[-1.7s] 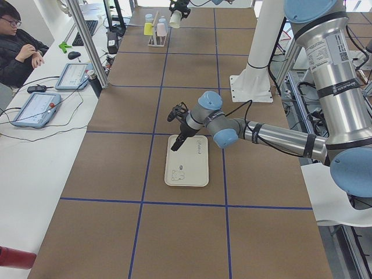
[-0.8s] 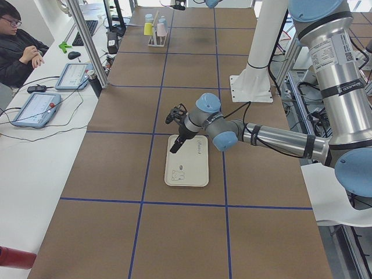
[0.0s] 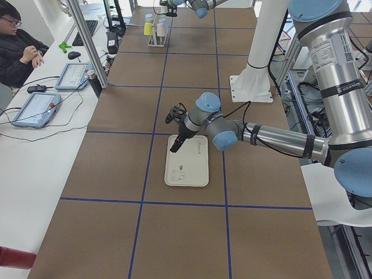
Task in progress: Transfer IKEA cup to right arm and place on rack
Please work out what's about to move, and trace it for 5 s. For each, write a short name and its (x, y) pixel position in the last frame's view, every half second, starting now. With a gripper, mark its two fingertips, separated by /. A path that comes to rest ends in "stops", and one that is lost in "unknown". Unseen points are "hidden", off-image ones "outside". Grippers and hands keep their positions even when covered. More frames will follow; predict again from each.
cream IKEA cup: (164, 10) (164, 11) (163, 13) (163, 15) (163, 17) stops
robot's left gripper: (172, 151)/(180, 138) (172, 151)/(180, 138) (172, 150)/(180, 138) (172, 150)/(181, 137) (172, 150)/(181, 137) (172, 151)/(181, 138) (173, 151)/(180, 138) (173, 150)/(180, 136) (174, 149)/(182, 136) (180, 160)/(187, 145) (176, 191)/(182, 172)
robot's right gripper: (170, 6)/(163, 5) (168, 8)/(161, 7) (169, 8)/(161, 8) (168, 10)/(161, 9) (168, 10)/(160, 10) (169, 10)/(159, 10) (168, 5)/(158, 4) (171, 7)/outside (178, 8)/outside (185, 5)/outside (190, 8)/(189, 1)

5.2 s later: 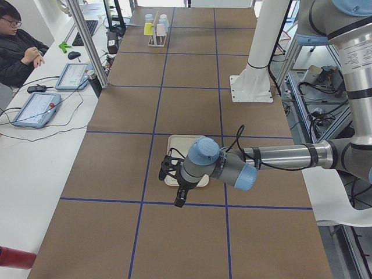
robot's left gripper: (177, 202)/(183, 182) (186, 214)/(188, 192) (191, 212)/(191, 191) (189, 210)/(194, 189) (188, 209)/(194, 189) (184, 205)/(190, 185) (183, 204)/(189, 184) (182, 204)/(188, 184) (181, 201)/(188, 182) (182, 203)/(189, 183) (186, 208)/(191, 187)

